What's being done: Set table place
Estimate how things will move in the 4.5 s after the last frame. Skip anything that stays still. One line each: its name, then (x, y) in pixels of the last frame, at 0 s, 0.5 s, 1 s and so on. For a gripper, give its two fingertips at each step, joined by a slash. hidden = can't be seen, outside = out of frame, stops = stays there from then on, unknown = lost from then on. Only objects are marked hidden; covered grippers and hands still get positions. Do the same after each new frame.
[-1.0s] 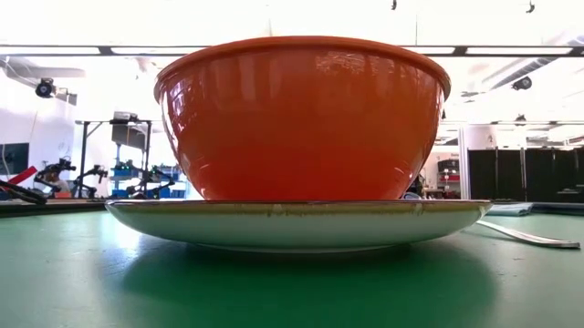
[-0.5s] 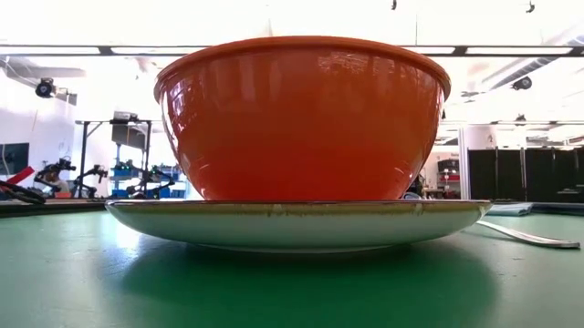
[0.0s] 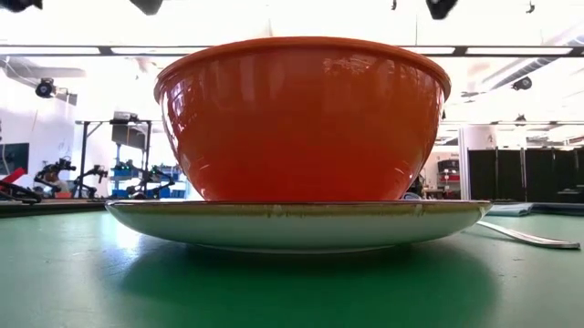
robot's left gripper: outside (170, 1)/outside (148, 51)/(146, 46) (145, 88)/(144, 83) (146, 98)/(145, 94) (146, 104)/(145, 100) (148, 122)/(147, 118) stops
robot's right gripper: outside outside (460, 25)/(459, 27) (476, 35)/(474, 37) (478, 45)/(476, 47) (470, 58)/(469, 60) (468, 82)/(467, 84) stops

